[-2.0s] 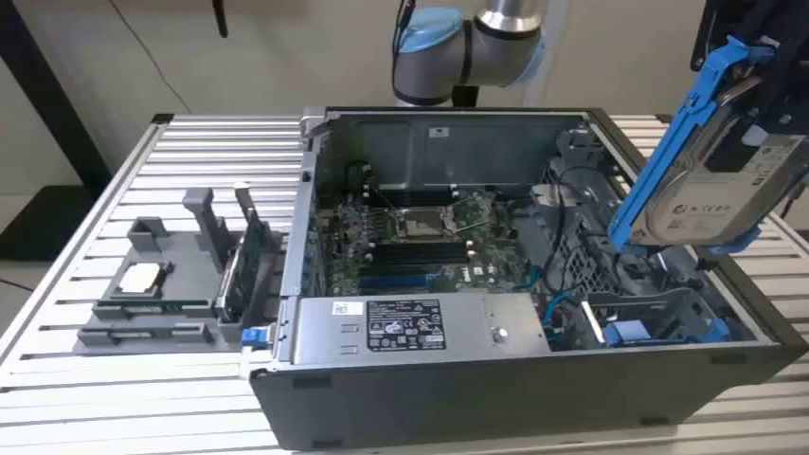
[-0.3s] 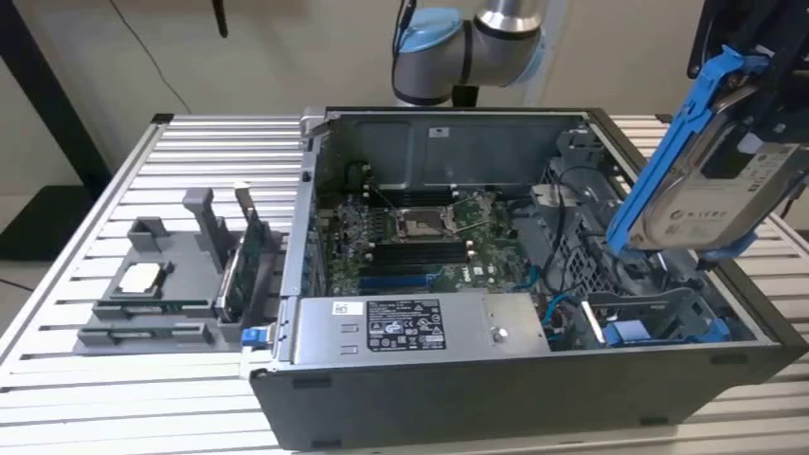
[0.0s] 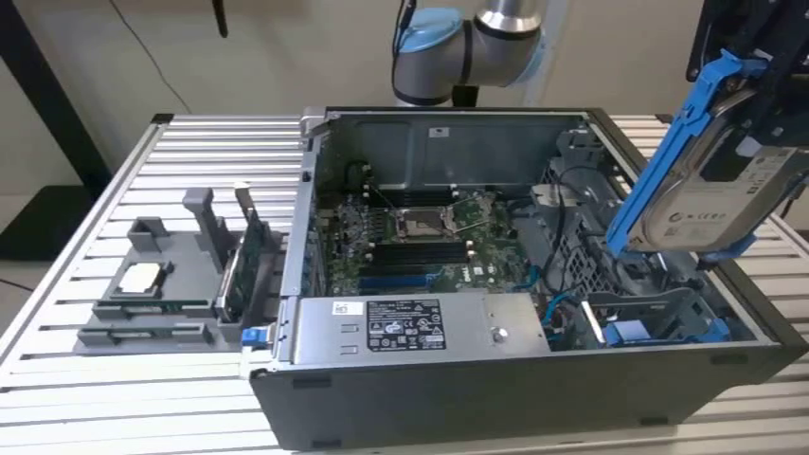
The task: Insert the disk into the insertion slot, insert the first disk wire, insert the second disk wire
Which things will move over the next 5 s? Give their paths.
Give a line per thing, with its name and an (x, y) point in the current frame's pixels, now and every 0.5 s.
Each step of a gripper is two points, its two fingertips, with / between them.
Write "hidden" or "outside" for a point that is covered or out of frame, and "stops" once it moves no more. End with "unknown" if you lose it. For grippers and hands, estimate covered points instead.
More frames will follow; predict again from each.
hard disk in blue caddy: (728, 166) (727, 168) (726, 169) (725, 171) (724, 173) (723, 176) (719, 181) (717, 186) (715, 191) (713, 194) (712, 197)
gripper: (693, 158)/(712, 177) (691, 162)/(710, 182) (691, 162)/(710, 182) (690, 163)/(710, 183) (689, 164)/(709, 184) (687, 168)/(706, 188) (683, 174)/(702, 193) (680, 179)/(699, 198) (679, 183)/(697, 203) (678, 188)/(696, 208) (678, 190)/(695, 210)

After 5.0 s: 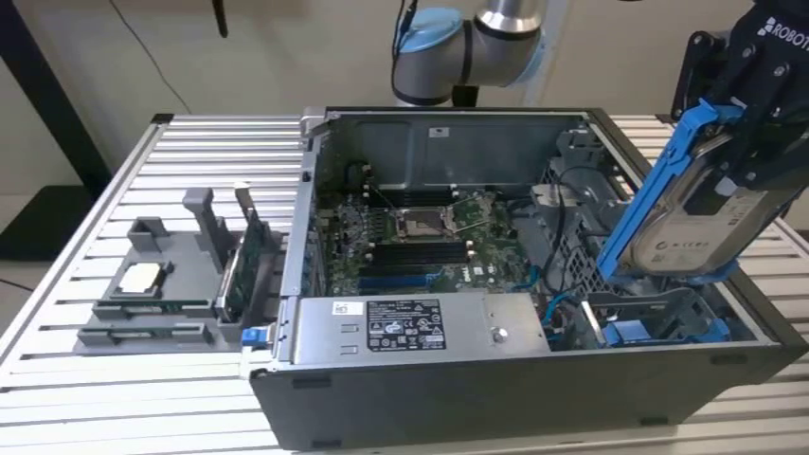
hard disk in blue caddy: (712, 197) (712, 198) (711, 199) (710, 202) (708, 205) (707, 207) (706, 209) (705, 211) stops
gripper: (678, 190)/(695, 210) (677, 191)/(695, 211) (676, 192)/(694, 212) (675, 195)/(692, 215) (674, 197)/(691, 217) (672, 199)/(689, 219) (671, 201)/(688, 221) (670, 203)/(687, 223) stops

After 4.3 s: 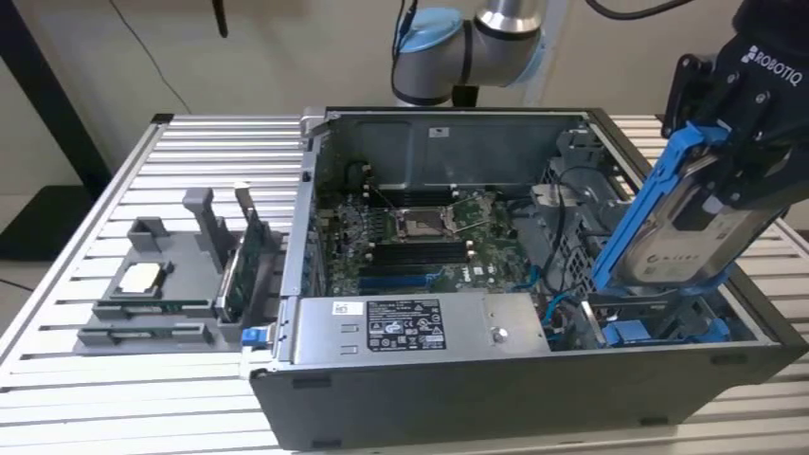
hard disk in blue caddy: (704, 214) (703, 216) (702, 218) (701, 220) (700, 222) (703, 228) (701, 234) (697, 240) (694, 245) (691, 251) (687, 257)
gripper: (668, 205)/(685, 226) (668, 206)/(684, 226) (667, 207)/(684, 227) (666, 209)/(682, 229) (666, 213)/(682, 233) (670, 218)/(687, 239) (670, 224)/(686, 244) (666, 231)/(681, 251) (664, 235)/(680, 256) (661, 241)/(676, 261) (656, 248)/(671, 268)

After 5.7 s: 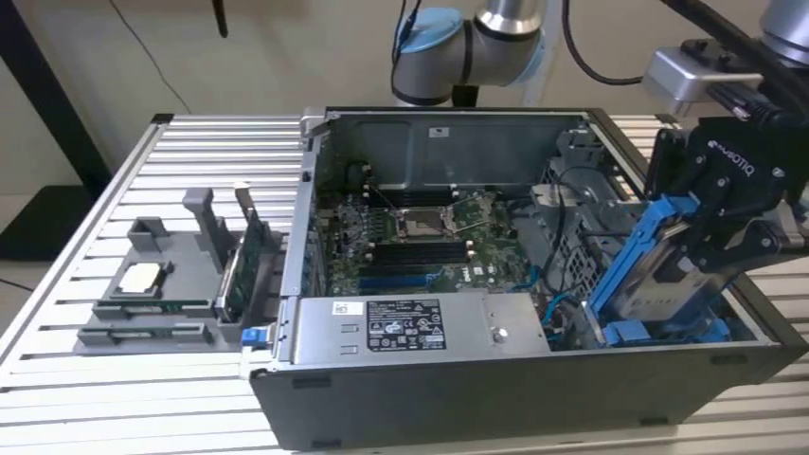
hard disk in blue caddy: (683, 265) (678, 271) (677, 274) (676, 274) (666, 287) (627, 340) stops
gripper: (650, 257)/(664, 277) (647, 261)/(661, 281) (646, 262)/(660, 283) (646, 263)/(660, 283) (645, 261)/(661, 285) (644, 255)/(666, 288) (646, 249)/(669, 282) (648, 242)/(671, 275) (647, 241)/(670, 273) (649, 240)/(672, 272) (645, 235)/(667, 266)

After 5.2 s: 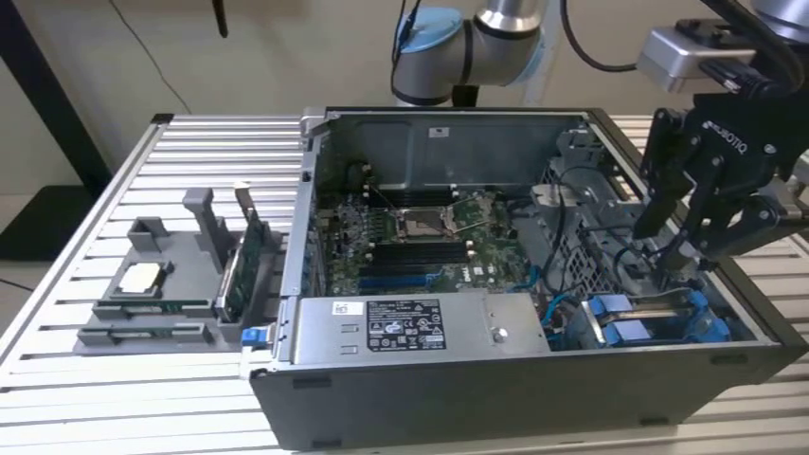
gripper: (644, 233)/(666, 264) (643, 230)/(665, 261) (643, 228)/(665, 258) (643, 227)/(665, 257) (643, 227)/(665, 257) (645, 228)/(667, 258) (648, 222)/(670, 252) (650, 217)/(673, 247) (653, 218)/(677, 248) (652, 218)/(675, 248) (648, 216)/(670, 245)

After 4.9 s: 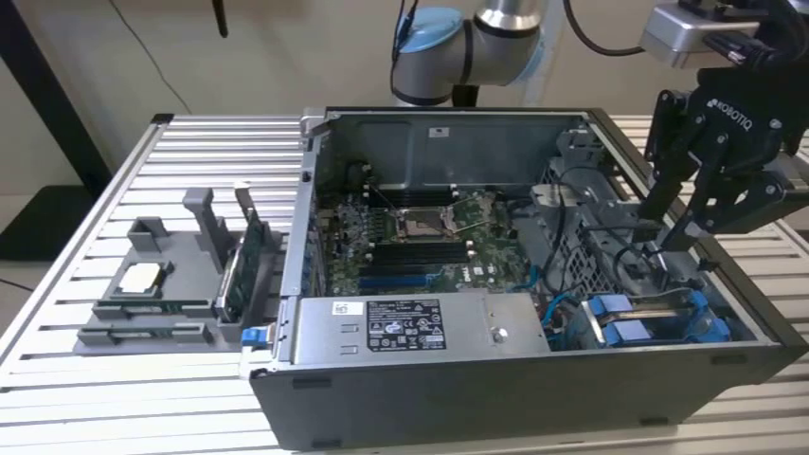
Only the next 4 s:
gripper: (649, 216)/(671, 246) (647, 216)/(670, 245) (645, 218)/(667, 247) (636, 224)/(656, 254) (632, 226)/(647, 248) (632, 225)/(646, 247) (635, 231)/(642, 241) stops

